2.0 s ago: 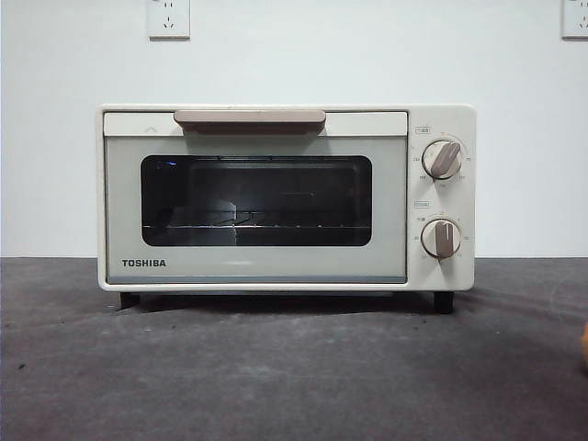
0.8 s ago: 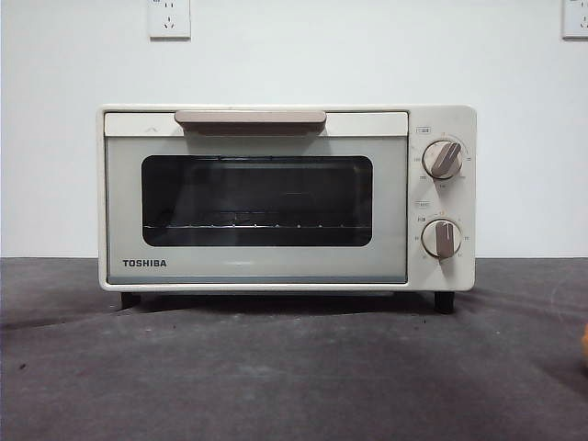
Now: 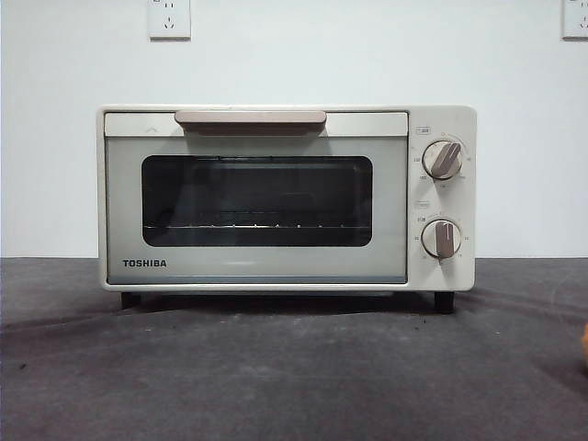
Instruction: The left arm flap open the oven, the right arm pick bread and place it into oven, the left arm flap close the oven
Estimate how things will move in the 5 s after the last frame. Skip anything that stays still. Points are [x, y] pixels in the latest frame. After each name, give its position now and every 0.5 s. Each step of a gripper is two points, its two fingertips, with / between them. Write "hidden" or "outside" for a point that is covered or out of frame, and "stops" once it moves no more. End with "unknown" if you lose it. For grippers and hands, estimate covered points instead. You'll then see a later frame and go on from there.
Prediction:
golden bread loaf: [585, 345] [585, 345] [585, 345] [585, 345] [585, 345] [585, 345] [585, 345] [586, 346] hidden [578, 54] hidden
right gripper: outside outside outside outside outside [586, 283]/[586, 276] [586, 349]/[586, 344] [586, 358]/[586, 356] outside outside outside

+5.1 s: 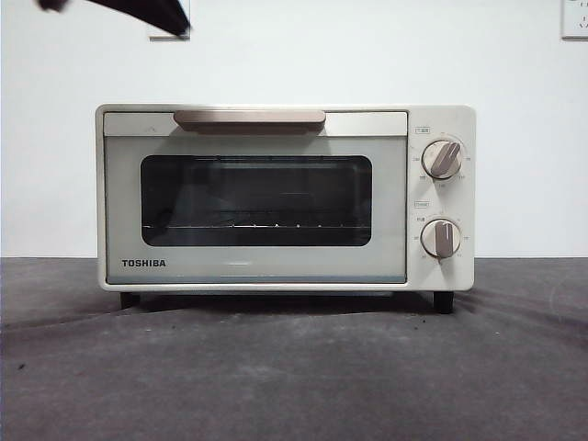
golden bread loaf: hidden hidden hidden hidden hidden hidden hidden hidden [503, 17] [351, 87] [320, 163]
oven door with glass window: [255, 197] [255, 197] [255, 196] [255, 196] [253, 198] [249, 210] [243, 240] [243, 298] [243, 310] stops
left gripper: [180, 37]/[189, 28] [218, 100]/[227, 92] [223, 115]/[232, 108] [221, 118]/[230, 110] [214, 134]/[224, 125] [193, 170]/[206, 159] [197, 211]/[210, 198] [190, 151]/[204, 139] outside outside outside
right gripper: outside outside outside outside outside outside outside outside outside [292, 78]/[345, 102] [300, 137]/[340, 162]

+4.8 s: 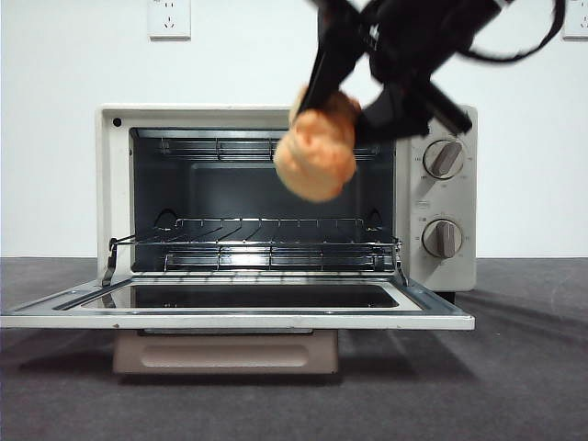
golden bread loaf: [317, 147] [323, 182] [342, 186] [337, 194] [333, 195] [320, 203] [319, 211] stops
left gripper: outside outside outside outside outside outside outside outside [25, 4]/[33, 0] [30, 126]/[38, 118] [0, 267]/[3, 260]
right gripper: [296, 118]/[338, 144] [304, 162]/[342, 183] [324, 170]/[359, 188] [320, 179]/[356, 198] [290, 173]/[351, 204] [275, 169]/[350, 210] [275, 166]/[350, 210] [288, 98]/[369, 146] [397, 14]/[478, 38] outside outside

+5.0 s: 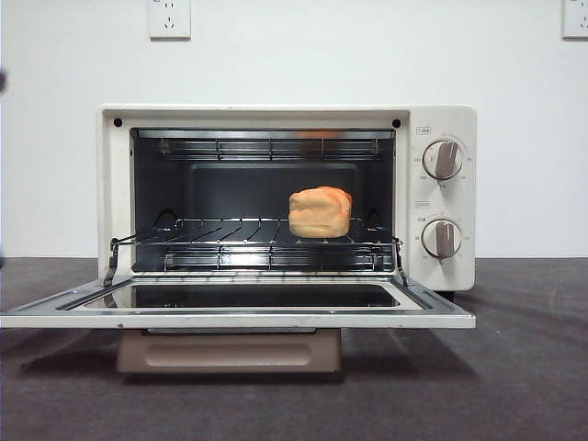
oven door with glass window: [244, 309] [244, 309] [246, 303] [251, 242] [255, 197] stops
left gripper: [0, 267]/[3, 260] outside [13, 357]/[23, 348] [75, 235]/[81, 229] [122, 126]/[125, 122] [122, 74]/[125, 70] outside outside outside outside outside

